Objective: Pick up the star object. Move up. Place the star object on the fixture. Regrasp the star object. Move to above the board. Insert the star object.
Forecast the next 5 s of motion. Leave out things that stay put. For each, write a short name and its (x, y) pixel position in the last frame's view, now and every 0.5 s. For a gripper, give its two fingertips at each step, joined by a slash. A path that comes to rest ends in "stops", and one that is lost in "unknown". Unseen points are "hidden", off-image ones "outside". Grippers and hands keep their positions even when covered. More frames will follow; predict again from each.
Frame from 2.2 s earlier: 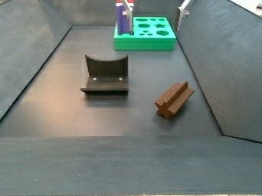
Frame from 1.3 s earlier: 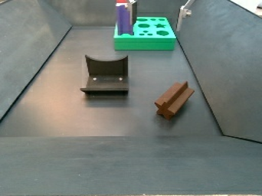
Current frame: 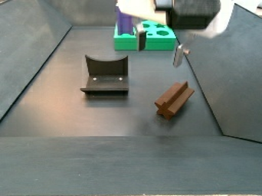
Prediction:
brown star-shaped peg: (174, 100) (174, 100) (174, 100) (174, 100) (175, 100) (175, 100) (175, 99) (176, 93) (180, 79) (184, 63) (189, 46)
gripper: (142, 52)/(174, 65) (144, 67)/(173, 83) (148, 83)/(175, 102) (154, 90)/(180, 108) (155, 98)/(180, 117) (163, 102)/(174, 110) (164, 104)/(175, 112) (164, 96)/(175, 104) (165, 84)/(177, 93) (167, 70)/(181, 79) (172, 52)/(186, 61)

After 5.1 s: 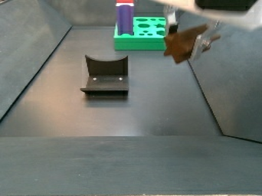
brown star-shaped peg: (190, 43) (169, 29) (148, 15) (128, 6) (116, 13) (108, 16) (104, 20) hidden hidden hidden hidden
gripper: (173, 48)/(188, 56) (156, 25)/(172, 31) (134, 10)/(150, 14) (119, 8)/(135, 11) (107, 22)/(124, 24) (99, 26)/(116, 26) (97, 29)/(113, 28) (100, 55)/(115, 54) (100, 75)/(113, 74) (94, 79)/(118, 78) (88, 66)/(119, 65)

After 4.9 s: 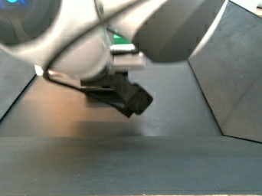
gripper: (89, 70)/(119, 68) (85, 50)/(118, 48) (84, 22)/(118, 19) (87, 7)/(120, 3) (86, 9)/(120, 4) (85, 10)/(120, 5) (85, 7)/(121, 4) (85, 5)/(122, 3) (88, 21)/(123, 18) (92, 47)/(124, 45) (93, 63)/(123, 62)

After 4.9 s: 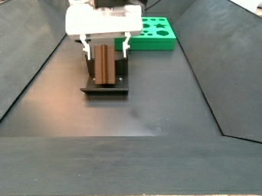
brown star-shaped peg: (105, 65) (105, 65) (105, 61) (104, 40) (102, 17) (102, 4) hidden hidden hidden hidden hidden
gripper: (93, 61)/(123, 59) (93, 66)/(122, 64) (100, 64)/(113, 63) (98, 43)/(113, 43) (96, 19)/(112, 18) outside outside outside outside outside outside

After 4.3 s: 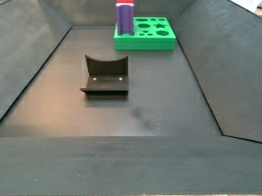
brown star-shaped peg: hidden hidden hidden hidden hidden (159, 1) (161, 1) (161, 2) (161, 5) (163, 8) (163, 9)
gripper: outside outside outside outside outside outside outside outside (157, 1)/(166, 2) (158, 4)/(167, 5) (159, 5)/(168, 6)

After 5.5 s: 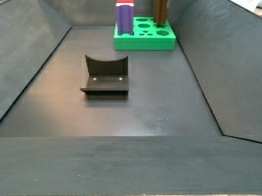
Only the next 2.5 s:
brown star-shaped peg: (160, 10) (160, 11) (160, 14) (160, 15) stops
gripper: (157, 6)/(166, 7) (157, 7)/(165, 8) (157, 10)/(165, 11) (157, 9)/(165, 11) (156, 11)/(164, 13) (157, 16)/(165, 17)

